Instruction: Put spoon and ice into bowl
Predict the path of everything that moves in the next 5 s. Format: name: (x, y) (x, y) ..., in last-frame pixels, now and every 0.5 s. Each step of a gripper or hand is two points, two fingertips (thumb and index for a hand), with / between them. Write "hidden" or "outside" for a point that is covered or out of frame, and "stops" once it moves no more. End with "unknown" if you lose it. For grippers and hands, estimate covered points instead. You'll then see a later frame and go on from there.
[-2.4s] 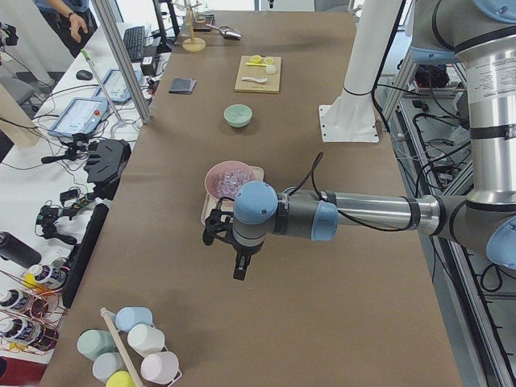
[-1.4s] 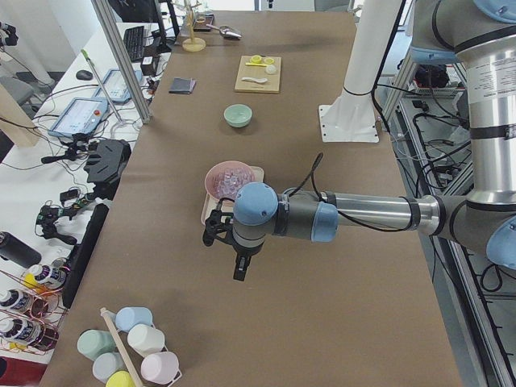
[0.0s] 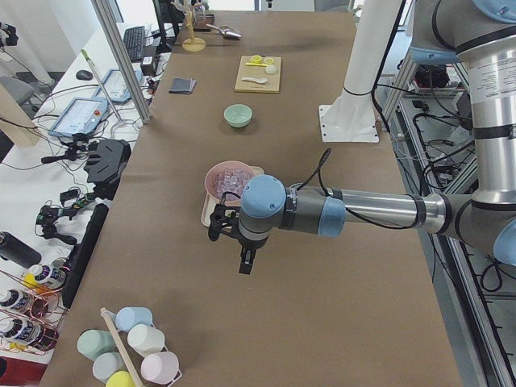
white spoon: (255, 80) (255, 80) (255, 80) (255, 80) (255, 80) (255, 80) (255, 80) (255, 80) (254, 80) (250, 84) (246, 88)
robot's left gripper: (244, 266)/(250, 237) (244, 267)/(250, 237) (243, 265)/(249, 236) (228, 243)/(233, 216) (215, 211)/(221, 186) (210, 188)/(213, 167) (212, 175)/(213, 155) (213, 171)/(214, 151) (213, 170)/(214, 150) (214, 174)/(215, 154) (226, 179)/(227, 162)
robot's right gripper: (271, 6)/outside (272, 6)/(270, 0) (271, 6)/(269, 1) (264, 8)/(264, 4) (255, 31)/(256, 24) (254, 53)/(255, 46) (250, 69)/(252, 63) (250, 79)/(251, 73) (252, 81)/(253, 78) (250, 81)/(251, 80) (242, 88)/(243, 87)

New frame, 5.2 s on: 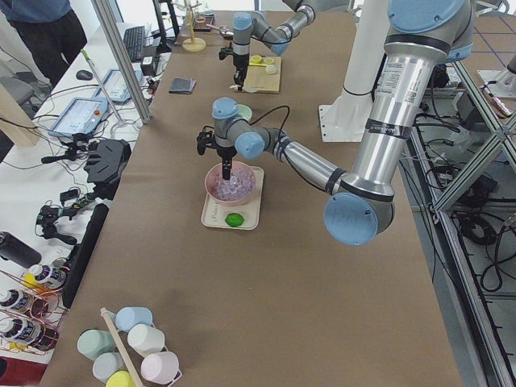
white spoon: (244, 89) (244, 97) (244, 105) (243, 109) (239, 109) (236, 111) (231, 113) stops
clear ice cube: (238, 188) (238, 188) (238, 188) (238, 188) (238, 188) (238, 188) (238, 188) (239, 187) (241, 186) (243, 184) (242, 170)
robot's left gripper: (228, 180)/(230, 164) (232, 181)/(234, 171) (234, 184)/(235, 177) (236, 183)/(236, 181) (237, 181)/(237, 180) (238, 187)/(239, 174) (238, 189)/(240, 175) (240, 189)/(242, 175) (244, 189)/(245, 177) (246, 186)/(247, 177) (243, 177)/(244, 168)
robot's right gripper: (240, 91)/(241, 90) (236, 101)/(238, 100) (238, 108)/(239, 106) (239, 110)/(240, 108) (234, 111)/(236, 110) (231, 112)/(232, 111) (226, 111)/(233, 105) (225, 94)/(234, 87) (225, 77)/(234, 71) (225, 70)/(234, 65) (225, 63)/(234, 58)

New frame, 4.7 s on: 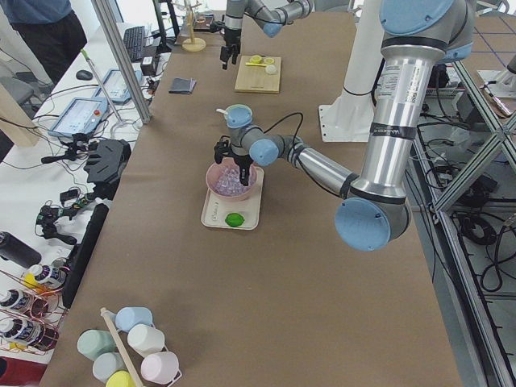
clear ice cube: (244, 184) (239, 158) (234, 131) (231, 111) (234, 114) hidden hidden hidden (239, 119) stops
robot's left gripper: (246, 184)/(247, 175) (237, 164)/(238, 154) (231, 125)/(232, 117) (232, 110)/(232, 102) (234, 114)/(235, 101) (232, 135)/(236, 119) (221, 174)/(231, 158) (217, 241)/(234, 218) (233, 268)/(248, 243) (235, 272)/(250, 246) (235, 275)/(250, 249)
robot's right gripper: (225, 68)/(234, 63) (227, 52)/(235, 47) (236, 26)/(240, 22) (244, 16)/(247, 11) (246, 13)/(249, 8) (248, 10)/(250, 4) outside outside outside outside outside

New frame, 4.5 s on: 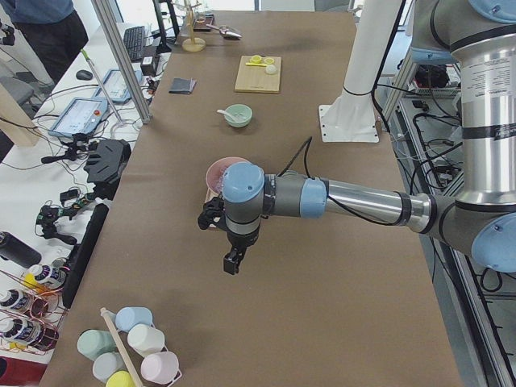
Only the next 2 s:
human hand: outside (45, 49)/(40, 52) (64, 47)/(61, 56) (84, 49)/(82, 60) (89, 52)/(86, 60)

